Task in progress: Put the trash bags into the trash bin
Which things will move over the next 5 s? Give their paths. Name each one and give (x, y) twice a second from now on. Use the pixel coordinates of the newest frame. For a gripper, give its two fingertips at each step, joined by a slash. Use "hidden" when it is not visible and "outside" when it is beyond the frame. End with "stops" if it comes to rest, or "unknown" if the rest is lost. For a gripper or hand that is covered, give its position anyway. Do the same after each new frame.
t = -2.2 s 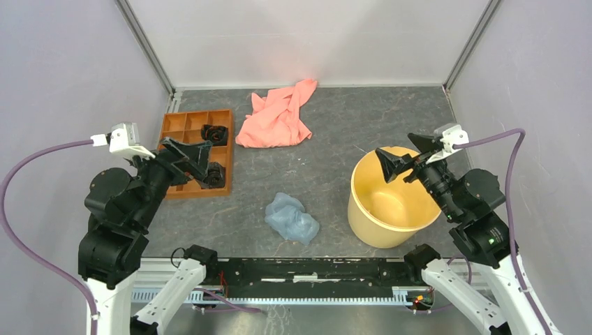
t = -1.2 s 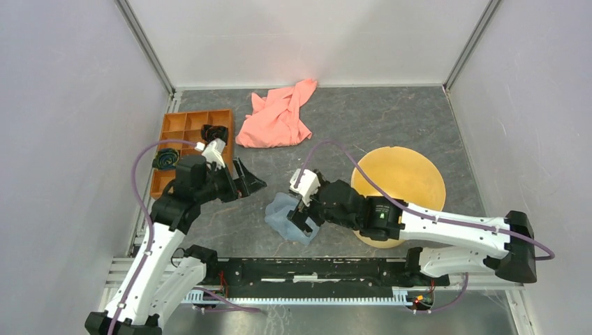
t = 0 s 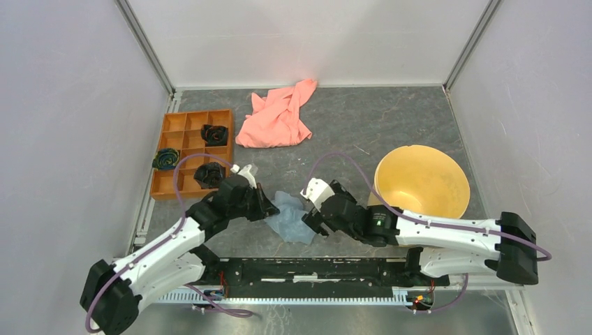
blue plastic trash bag: (290, 217) (287, 186) (286, 187) (288, 192) (298, 202) (301, 206) (303, 185) (301, 174) (291, 176) (274, 175) (270, 177)
robot's left gripper: (279, 211)/(279, 211) (272, 186)/(272, 186) (272, 189)/(272, 189) (270, 184)/(270, 184) (285, 197)/(285, 197) (287, 201)/(287, 201) (265, 187)/(277, 190) (283, 188)/(287, 189) (277, 183)/(277, 183) (269, 174)/(269, 174) (267, 172)/(267, 172)
robot's right gripper: (315, 221)/(333, 198) (303, 195)/(324, 172) (297, 193)/(310, 167) (309, 204)/(322, 178) (299, 189)/(309, 163) (298, 194)/(298, 193) (315, 167)/(315, 167) (312, 157)/(312, 157) (315, 162)/(321, 158) (311, 202)/(319, 174) (286, 219)/(301, 190)

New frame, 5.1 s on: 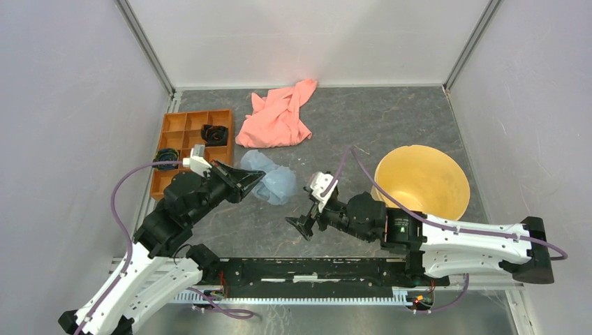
blue plastic trash bag: (269, 178) (266, 179) (264, 182) (277, 184) (294, 181) (297, 180) (292, 183) (279, 192) (272, 192) (267, 192) (273, 178)
robot's left gripper: (264, 172)/(264, 172) (261, 171)/(261, 171) (262, 173)/(262, 173) (257, 180)/(269, 168) (247, 203)/(264, 190) (265, 195)/(287, 187) (277, 185)/(277, 185) (263, 193)/(263, 193) (259, 187)/(259, 187) (256, 180)/(256, 180) (258, 169)/(258, 169)
robot's right gripper: (287, 216)/(304, 187) (268, 209)/(284, 179) (272, 183)/(289, 160) (289, 166)/(289, 166) (309, 178)/(309, 178) (314, 176)/(314, 176) (312, 177)/(312, 177) (304, 178)/(305, 177) (304, 184)/(321, 167) (291, 212)/(306, 188) (282, 230)/(299, 211)

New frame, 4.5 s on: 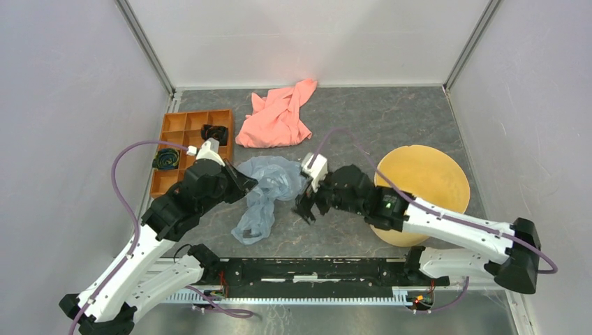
blue plastic trash bag: (266, 192) (272, 179) (276, 169) (278, 165) (274, 166) (267, 178) (264, 187) (264, 185) (266, 187) (267, 190) (263, 191)
robot's left gripper: (256, 181)/(256, 181) (258, 169)/(258, 169) (254, 158)/(254, 158) (259, 154)/(259, 154) (256, 149)/(256, 149) (238, 153)/(256, 138) (246, 191)/(265, 185) (271, 212)/(282, 205) (281, 209)/(281, 209) (276, 212)/(276, 212) (276, 214)/(276, 214)
robot's right gripper: (293, 208)/(308, 183) (282, 230)/(299, 211) (280, 231)/(295, 206) (272, 236)/(273, 216) (266, 219)/(266, 219) (282, 202)/(282, 202) (292, 182)/(292, 182) (292, 181)/(292, 181) (294, 182)/(294, 182) (308, 215)/(324, 198) (297, 214)/(318, 194)

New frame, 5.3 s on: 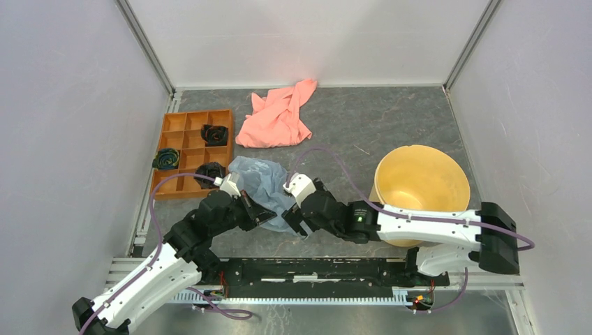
blue plastic trash bag: (262, 192) (257, 190) (256, 189) (261, 188) (267, 186) (273, 182) (284, 171) (298, 94) (254, 125) (270, 77) (264, 70)
robot's left gripper: (275, 214)/(275, 214) (275, 215)/(275, 215) (274, 215)/(274, 215) (271, 213)/(282, 209) (279, 230)/(296, 225) (292, 234)/(307, 229) (287, 221)/(287, 221) (259, 68)/(259, 68) (242, 195)/(242, 195) (202, 60)/(202, 60) (249, 181)/(249, 181)
robot's right gripper: (294, 221)/(313, 200) (286, 234)/(304, 211) (304, 207)/(305, 206) (315, 186)/(315, 186) (310, 188)/(310, 188) (311, 189)/(311, 189) (326, 180)/(326, 180) (337, 65)/(337, 65) (314, 172)/(314, 172) (350, 63)/(350, 63) (307, 170)/(307, 170)

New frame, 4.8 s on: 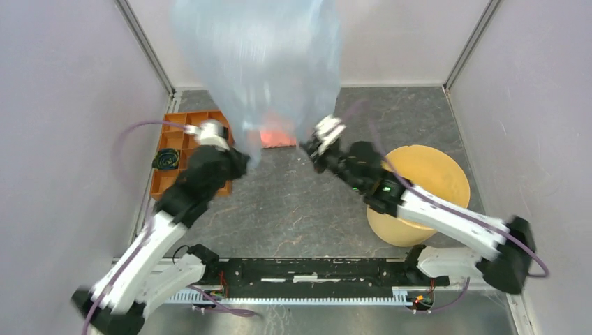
blue plastic trash bag: (261, 65) (270, 79) (269, 116) (266, 110) (259, 144) (268, 178) (272, 187) (258, 190) (254, 189) (251, 188) (265, 168)
robot's left gripper: (248, 156)/(248, 156) (212, 64)/(212, 64) (246, 184)/(246, 184) (227, 140)/(227, 140) (212, 130)/(212, 130) (213, 150)/(213, 150) (242, 159)/(242, 159) (256, 170)/(256, 170) (268, 166)/(268, 166) (269, 161)/(269, 161) (243, 151)/(261, 148)
robot's right gripper: (302, 143)/(302, 143) (341, 68)/(341, 68) (301, 185)/(301, 185) (311, 127)/(311, 127) (317, 122)/(317, 122) (331, 130)/(331, 130) (325, 153)/(325, 153) (289, 160)/(289, 160) (271, 169)/(276, 162) (262, 186)/(277, 161) (301, 145)/(301, 145)

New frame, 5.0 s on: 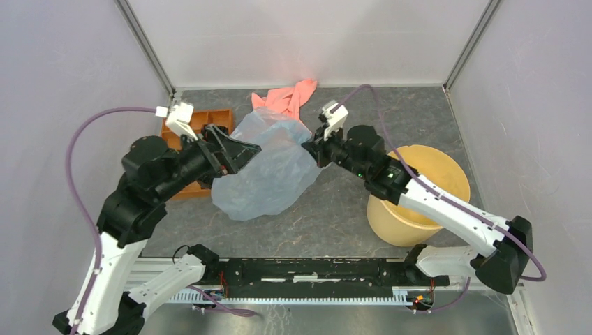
blue plastic trash bag: (266, 167) (403, 86) (494, 66) (486, 133) (477, 150) (454, 131) (378, 112) (328, 118) (323, 137) (327, 150) (339, 159)
yellow trash bin: (418, 195) (418, 195) (418, 195) (420, 196) (412, 195) (364, 195) (328, 194) (325, 192) stops
robot's left gripper: (240, 149)/(259, 147) (241, 137)/(258, 135) (344, 180)/(368, 182) (380, 169)/(397, 171) (372, 173)/(374, 173) (316, 173)/(316, 173) (279, 175)/(280, 175) (230, 165)/(255, 162) (196, 163)/(214, 159) (242, 158)/(264, 162) (306, 156)/(328, 159)
robot's right gripper: (302, 144)/(302, 144) (451, 90)/(451, 90) (524, 114)/(524, 114) (517, 123)/(517, 123) (515, 123)/(515, 123) (476, 101)/(476, 101) (364, 100)/(364, 100) (397, 89)/(397, 89) (392, 104)/(392, 104) (399, 121)/(399, 121) (376, 126)/(376, 126)

